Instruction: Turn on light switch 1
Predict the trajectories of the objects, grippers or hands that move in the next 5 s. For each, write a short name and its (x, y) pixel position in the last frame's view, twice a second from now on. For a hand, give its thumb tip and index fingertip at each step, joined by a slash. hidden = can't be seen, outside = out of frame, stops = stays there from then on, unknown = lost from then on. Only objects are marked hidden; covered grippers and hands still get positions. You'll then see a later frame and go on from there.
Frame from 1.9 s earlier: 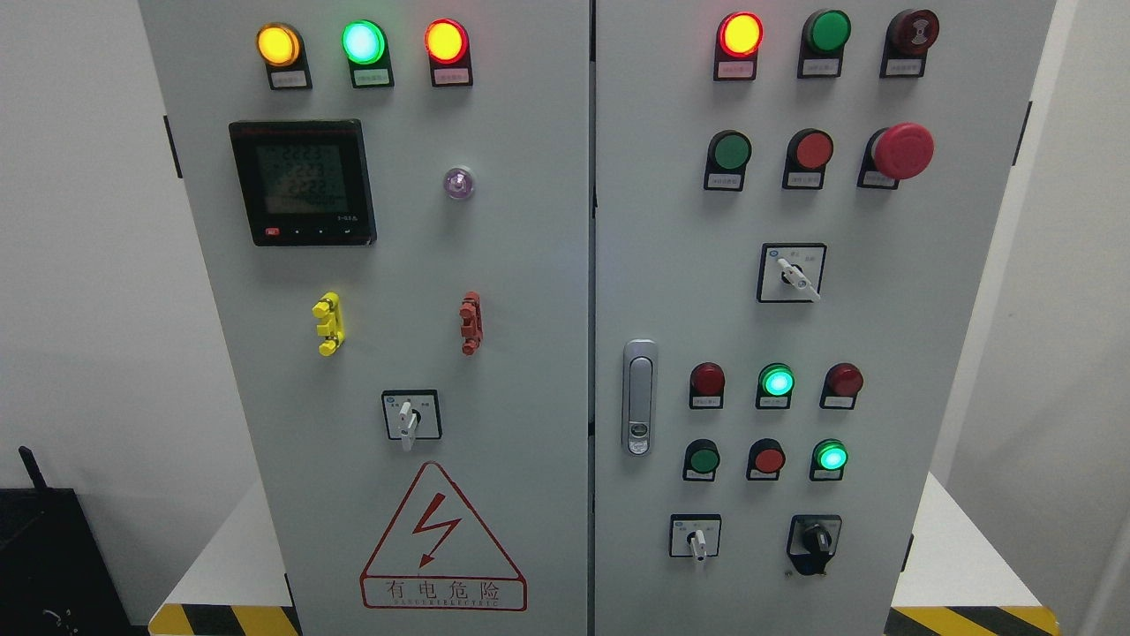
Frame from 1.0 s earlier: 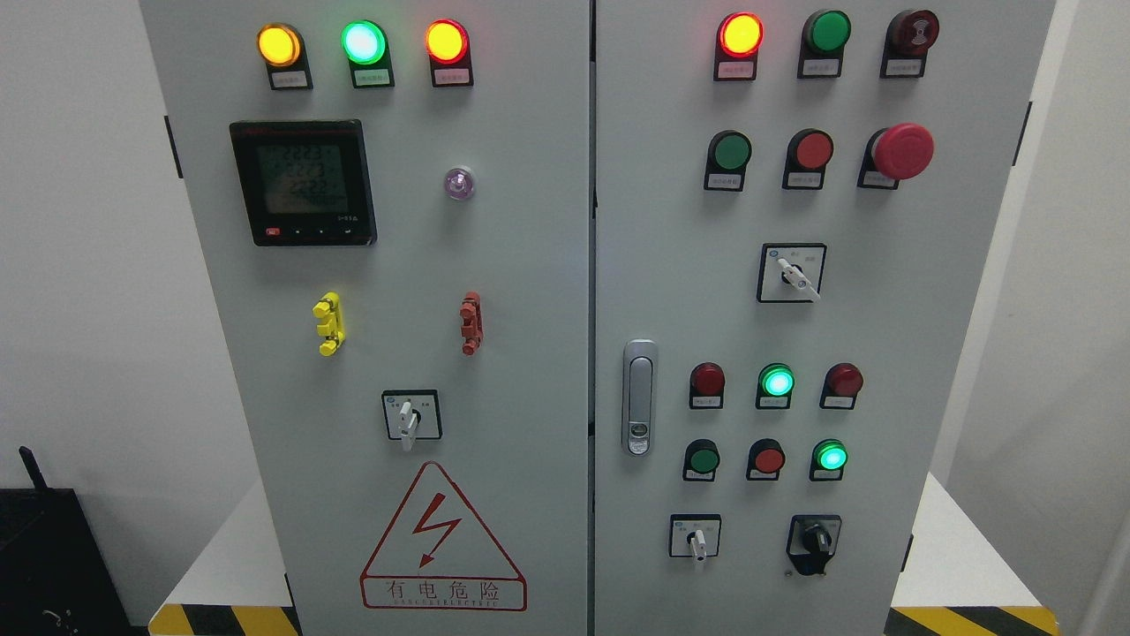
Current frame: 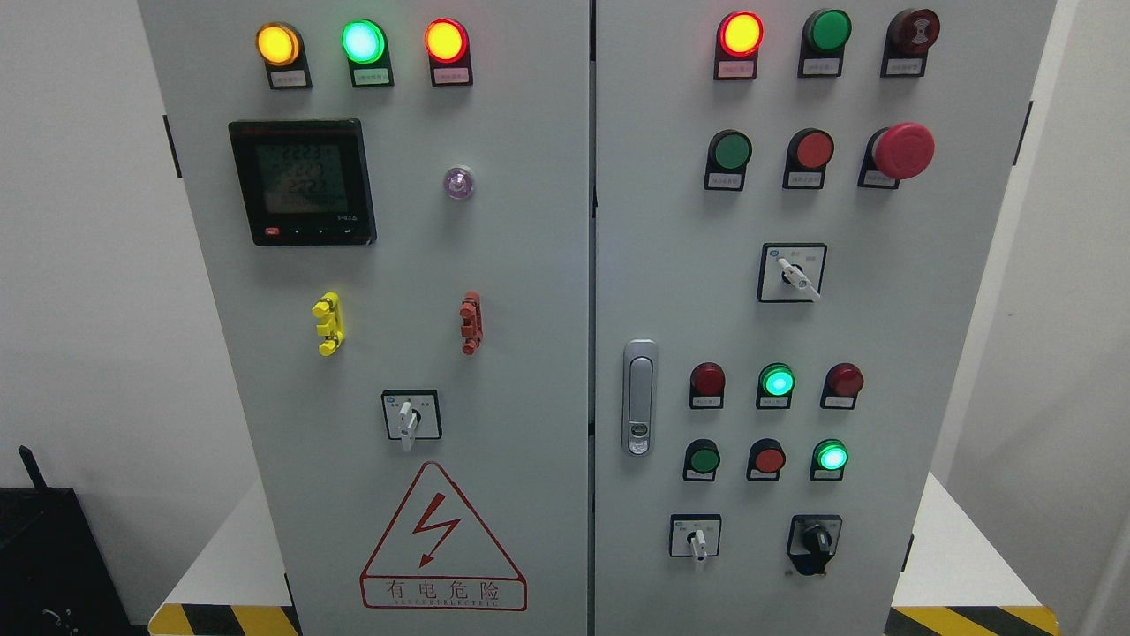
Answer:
dark grey robot hand: outside outside outside (314, 617)/(298, 608) (346, 574)/(321, 566) (362, 536)/(336, 531) (376, 500)/(349, 499) (386, 474)/(360, 477) (398, 456)/(374, 461) (409, 440)/(386, 449) (412, 435)/(389, 444)

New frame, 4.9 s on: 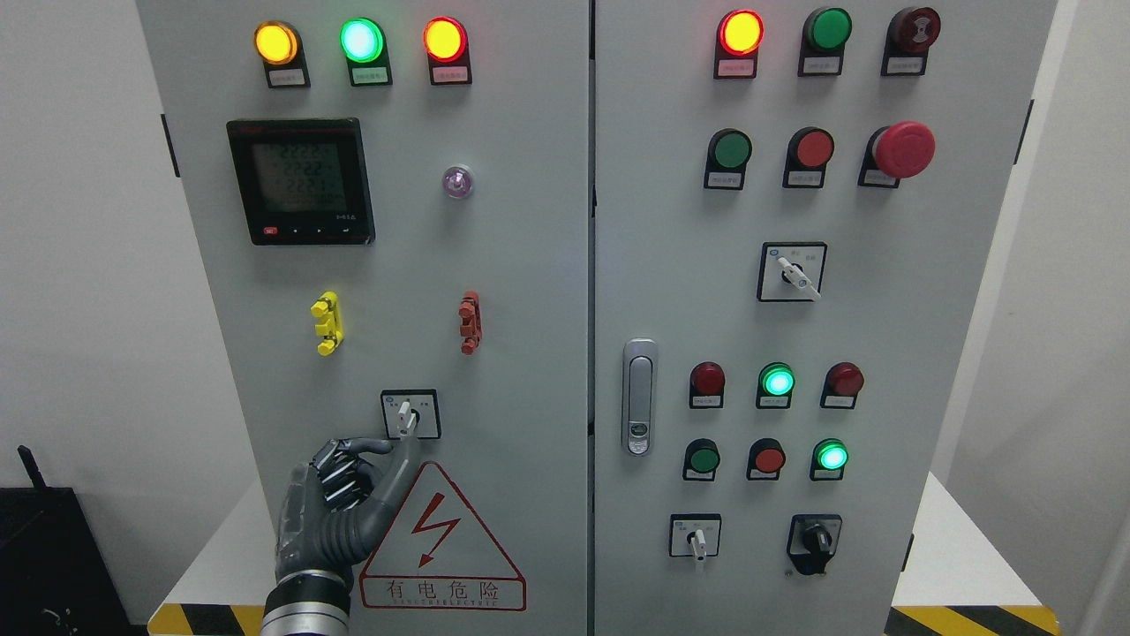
dark grey robot hand: (411, 436)/(388, 445) (413, 431)/(392, 440) (416, 426)/(394, 437) (418, 423)/(397, 436) stops

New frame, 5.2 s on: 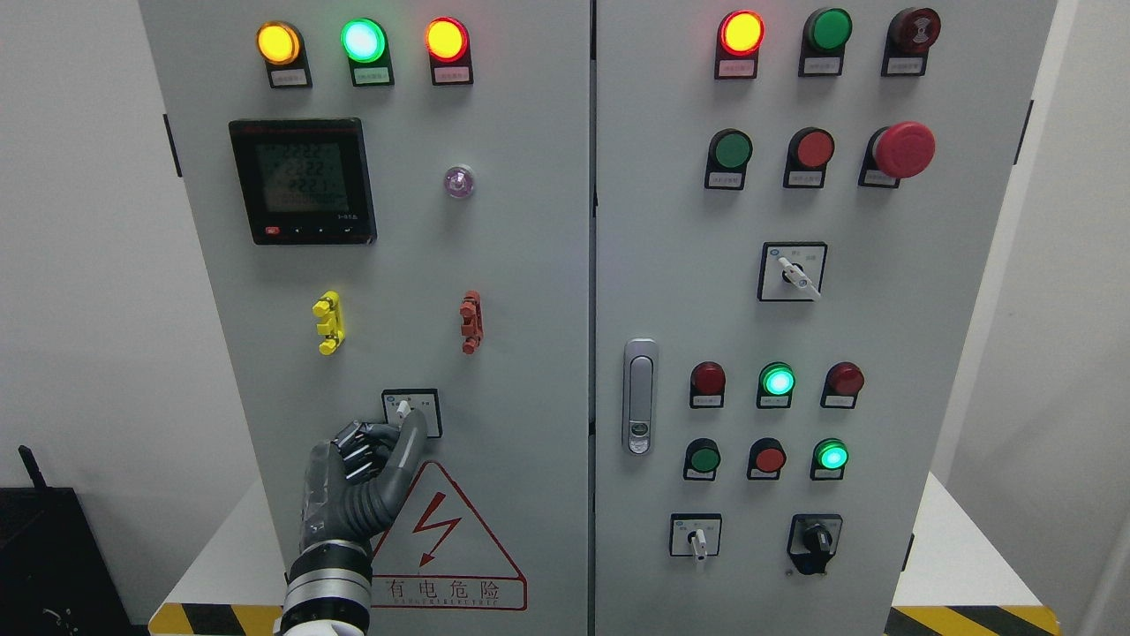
robot's left hand: (415, 443) (416, 443) (415, 443) (411, 440) (413, 440) (412, 449) (404, 499) outside outside outside outside

